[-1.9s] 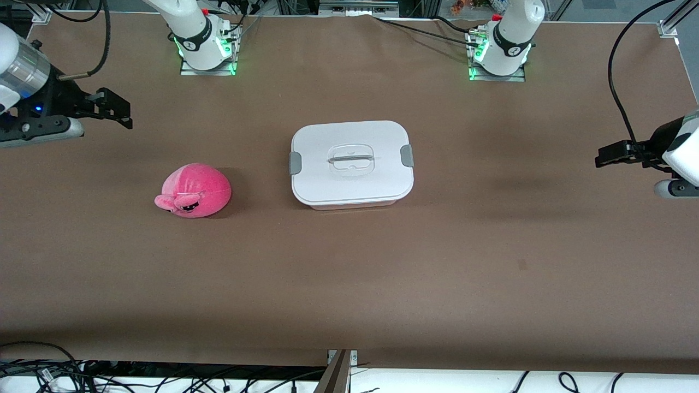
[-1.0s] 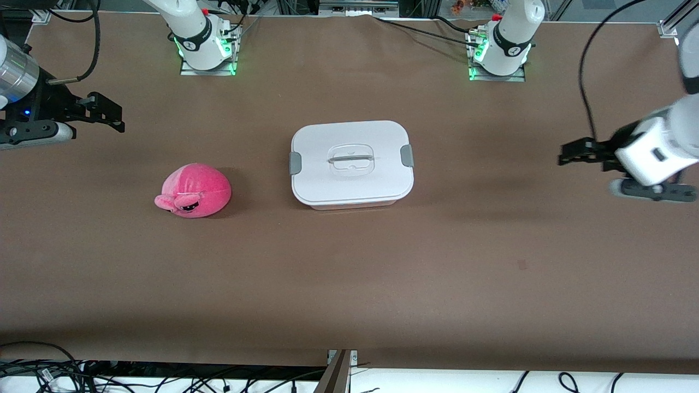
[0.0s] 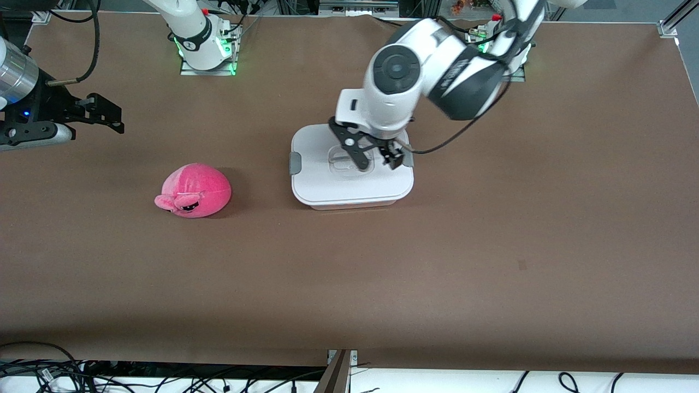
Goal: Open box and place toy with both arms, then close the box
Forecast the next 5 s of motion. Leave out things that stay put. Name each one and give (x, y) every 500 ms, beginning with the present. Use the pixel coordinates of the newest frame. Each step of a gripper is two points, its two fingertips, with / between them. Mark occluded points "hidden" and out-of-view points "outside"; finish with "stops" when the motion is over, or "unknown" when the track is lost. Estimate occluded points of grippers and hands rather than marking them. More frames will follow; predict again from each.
white box lid with handle: (352, 162) (352, 162) (352, 162) (352, 162) (352, 163) (352, 161) (373, 164) (451, 182) (561, 200) (606, 200) (609, 200)
pink plush toy: (194, 191) (194, 191) (194, 191) (194, 191) (194, 191) (196, 191) (199, 191) (205, 187) (238, 172) (294, 151) (325, 145)
robot's left gripper: (367, 133)/(389, 161) (352, 141)/(361, 170) (355, 145)/(361, 174) (353, 147)/(358, 172) (351, 157)/(352, 161) (350, 157)/(351, 159) (357, 148)/(357, 151) (442, 175)/(443, 178) (576, 196)/(578, 198) (624, 194)/(625, 197) (617, 195)/(618, 198)
robot's right gripper: (76, 135)/(121, 130) (83, 145)/(126, 140) (110, 166)/(148, 162) (130, 172)/(166, 168) (158, 179)/(190, 174) (174, 184)/(202, 180) (185, 183)/(191, 182) (183, 183)/(185, 182) (213, 163)/(215, 161) (295, 129)/(296, 127) (319, 129)/(319, 127)

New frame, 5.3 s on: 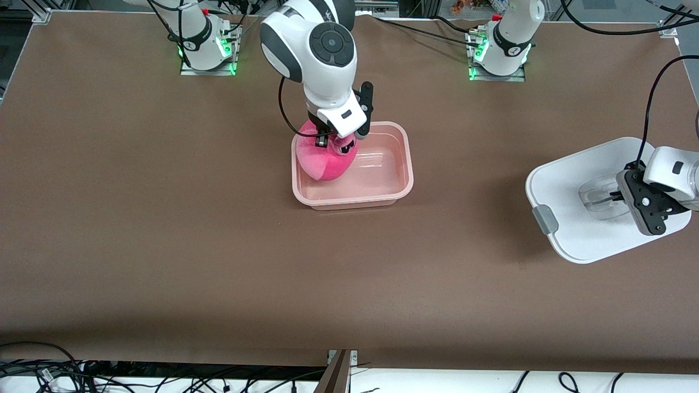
white box lid with handle: (608, 200) (607, 200) (606, 200) (605, 200) (605, 200) (605, 200) (596, 200) (532, 191) (427, 173) (367, 163) (353, 159)
pink plush toy: (327, 151) (333, 157) (337, 169) (337, 170) (342, 172) (352, 172) (360, 174) (362, 176) (362, 176) hidden hidden
robot's left gripper: (617, 195)/(618, 198) (616, 195)/(618, 198) (615, 195)/(617, 198) (614, 195)/(616, 198) (614, 195)/(615, 198) (614, 195)/(615, 198) (611, 196)/(612, 198) (542, 193)/(542, 196) (427, 167)/(427, 169) (367, 155)/(366, 157) (352, 154)/(352, 156)
robot's right gripper: (322, 138)/(323, 135) (332, 156)/(332, 154) (333, 165)/(334, 163) (333, 167)/(333, 165) (335, 171)/(335, 169) (360, 176)/(362, 163) (356, 175)/(365, 148) (268, 182)/(294, 153) (149, 153)/(189, 128) (109, 135)/(149, 121) (86, 120)/(128, 109)

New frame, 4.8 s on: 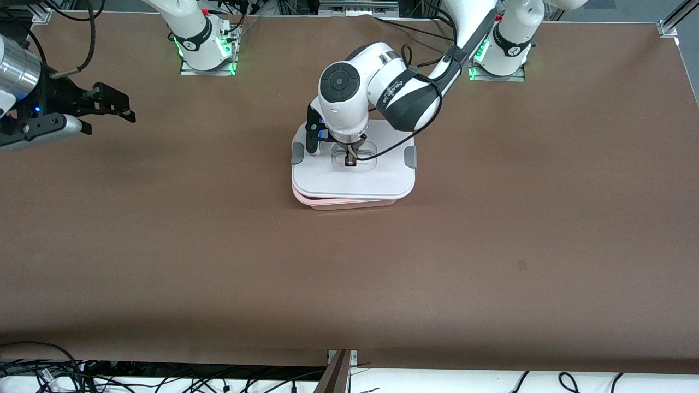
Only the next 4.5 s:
robot's left gripper: (354, 152)/(354, 154) (351, 155)/(351, 157) (351, 156)/(352, 158) (351, 157)/(352, 159) (352, 157)/(353, 160) (368, 159)/(376, 183) (441, 207)/(466, 234) (523, 233)/(561, 256) (607, 202)/(653, 209) (600, 164)/(645, 169)
robot's right gripper: (93, 130)/(133, 120) (82, 116)/(125, 105) (64, 115)/(111, 105) (66, 121)/(113, 112) stops

